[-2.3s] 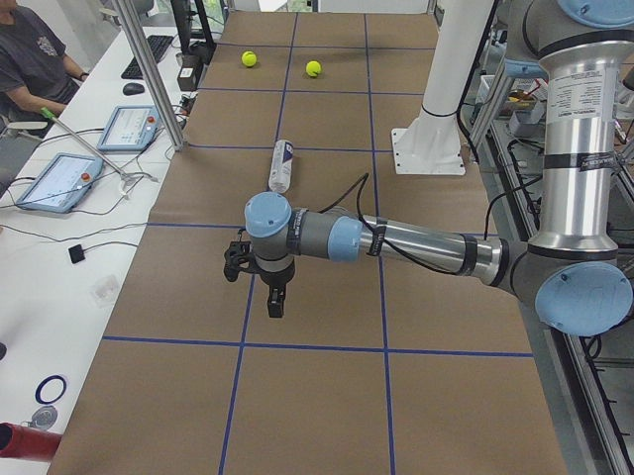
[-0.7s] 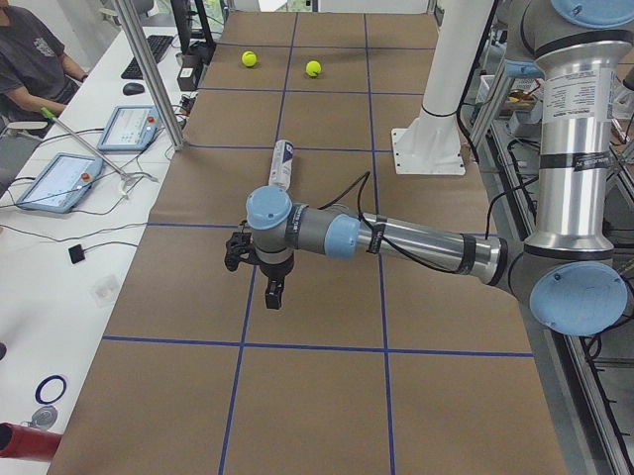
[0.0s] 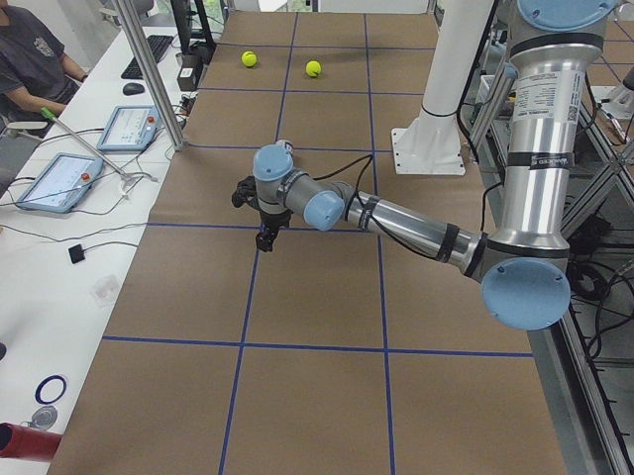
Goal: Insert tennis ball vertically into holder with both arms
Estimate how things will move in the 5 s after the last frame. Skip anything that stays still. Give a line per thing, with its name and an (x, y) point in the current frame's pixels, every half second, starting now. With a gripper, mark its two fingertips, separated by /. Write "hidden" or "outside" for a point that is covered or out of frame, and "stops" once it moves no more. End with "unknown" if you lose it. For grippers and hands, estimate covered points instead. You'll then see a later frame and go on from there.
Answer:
robot's left gripper: (269, 249)/(285, 227) (267, 189)/(287, 171) (278, 154)/(300, 143) (275, 135)/(299, 130) (266, 128)/(289, 127) (266, 130)/(288, 132) (272, 132)/(294, 135) (276, 134)/(298, 138) (276, 138)/(298, 141) (273, 139)/(295, 143) (272, 143)/(294, 146)

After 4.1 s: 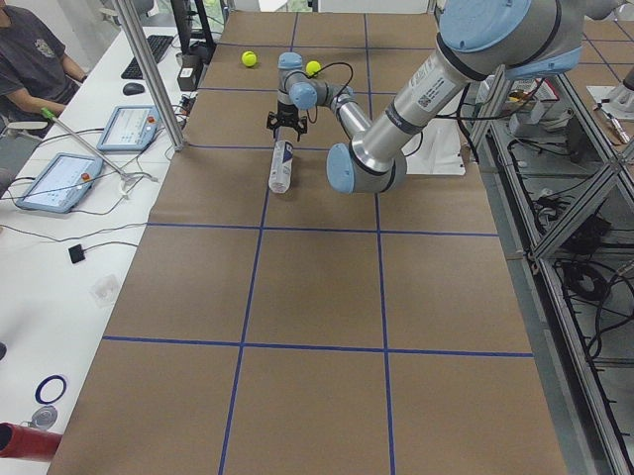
clear tennis ball can: (281, 166) (281, 166) (281, 166) (281, 166) (281, 166) (281, 166) (281, 165) (279, 156) (277, 138) (275, 120) (279, 112)
robot's left gripper: (276, 138)/(298, 141) (272, 139)/(294, 143) (272, 144)/(293, 147) (272, 147)/(293, 150) (272, 148)/(294, 152) (272, 148)/(293, 152) (272, 149)/(292, 152) (270, 134)/(288, 137) (266, 100)/(284, 100) (259, 90)/(277, 85) (264, 88)/(282, 81)

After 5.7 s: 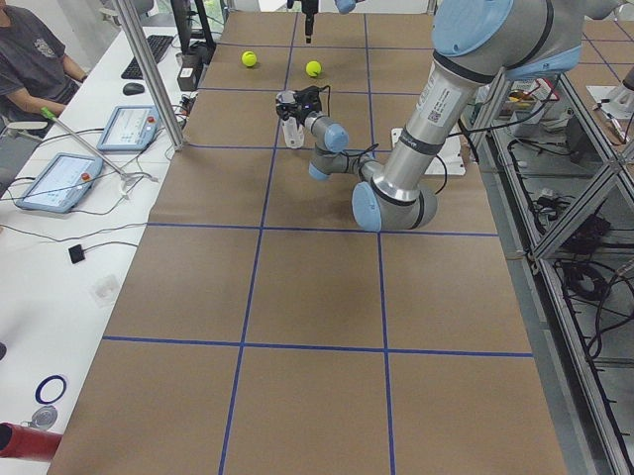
yellow tennis ball: (313, 68) (313, 68) (313, 68) (313, 68) (313, 68) (313, 69) (307, 65) (296, 60) (286, 58) (289, 66) (294, 75)
robot's left gripper: (277, 100)/(294, 93) (281, 103)/(298, 96) (281, 102)/(298, 95) (282, 103)/(299, 95) (282, 102)/(300, 95) (283, 102)/(300, 95) (283, 101)/(301, 94) (284, 101)/(301, 93) (284, 101)/(301, 94) (290, 102)/(308, 95) (293, 102)/(311, 95)
robot's right gripper: (309, 44)/(311, 36) (312, 54)/(314, 46) (314, 66)/(315, 56) (316, 71)/(317, 60) (314, 74)/(315, 63) (313, 75)/(314, 67) (310, 71)/(310, 64) (290, 61)/(294, 56) (281, 60)/(288, 56) (279, 63)/(288, 61) (284, 76)/(294, 73)

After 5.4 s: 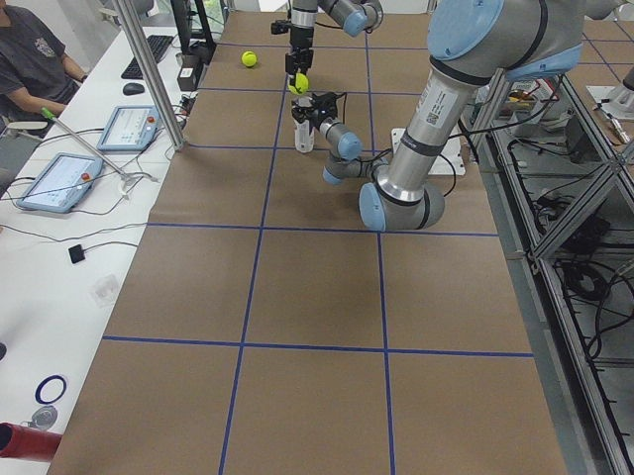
yellow tennis ball: (298, 84) (301, 88) (303, 92) (304, 94) (304, 116) (304, 143) stops
robot's right gripper: (293, 86)/(302, 83) (298, 93)/(307, 89) (298, 94)/(307, 90) (299, 97)/(307, 93) (299, 98)/(308, 93) (297, 96)/(309, 90) (297, 89)/(309, 83) (286, 75)/(296, 68) (281, 65)/(289, 56) (277, 57)/(284, 46) (270, 47)/(276, 36)

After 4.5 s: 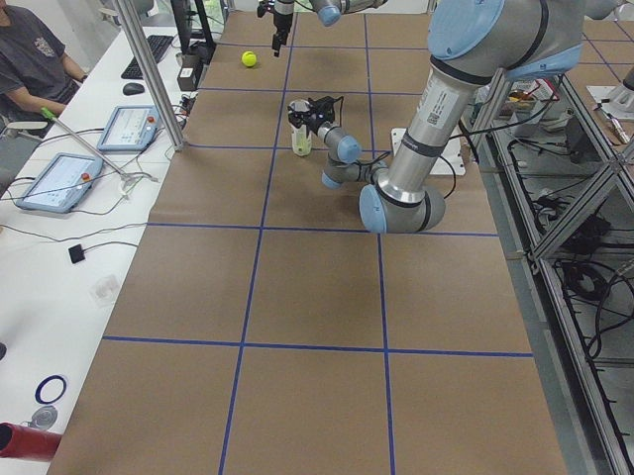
yellow tennis ball: (249, 58) (249, 58) (249, 58) (249, 59) (250, 60) (250, 60) (250, 54) (249, 46) (265, 57) (282, 70) (296, 82)
robot's right gripper: (277, 57)/(284, 46) (270, 47)/(276, 36) (259, 54)/(266, 44) (248, 58)/(259, 51) (246, 62)/(257, 55) (247, 66)/(258, 58) (248, 66)/(256, 60) (245, 55)/(253, 50) (270, 66)/(281, 62) (283, 75)/(295, 73) (295, 90)/(306, 87)

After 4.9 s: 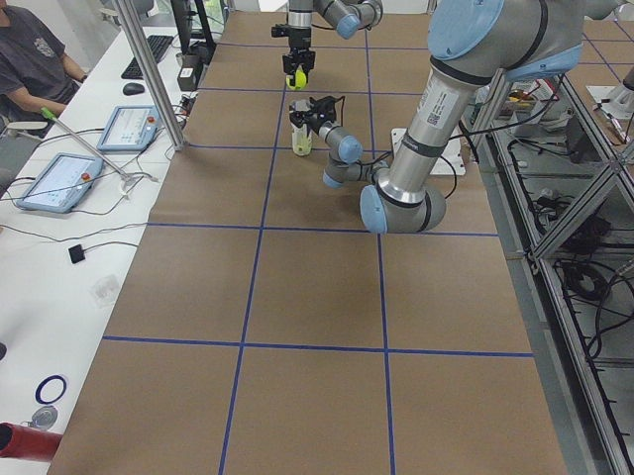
yellow tennis ball: (296, 80) (298, 89) (299, 97) (300, 111) (300, 125) (300, 134) stops
robot's left gripper: (290, 107)/(309, 99) (291, 107)/(309, 99) (290, 107)/(309, 99) (290, 106)/(309, 99) (290, 108)/(310, 99) (293, 123)/(314, 111) (273, 152)/(292, 137) (243, 173)/(259, 156) (229, 207)/(243, 185) (243, 243)/(251, 216) (239, 280)/(250, 253)
robot's right gripper: (293, 86)/(304, 84) (297, 97)/(308, 93) (296, 99)/(308, 95) (295, 99)/(311, 94) (287, 90)/(303, 86) (279, 66)/(293, 62) (282, 45)/(290, 38) (287, 29)/(290, 20) (287, 22)/(290, 13) stops

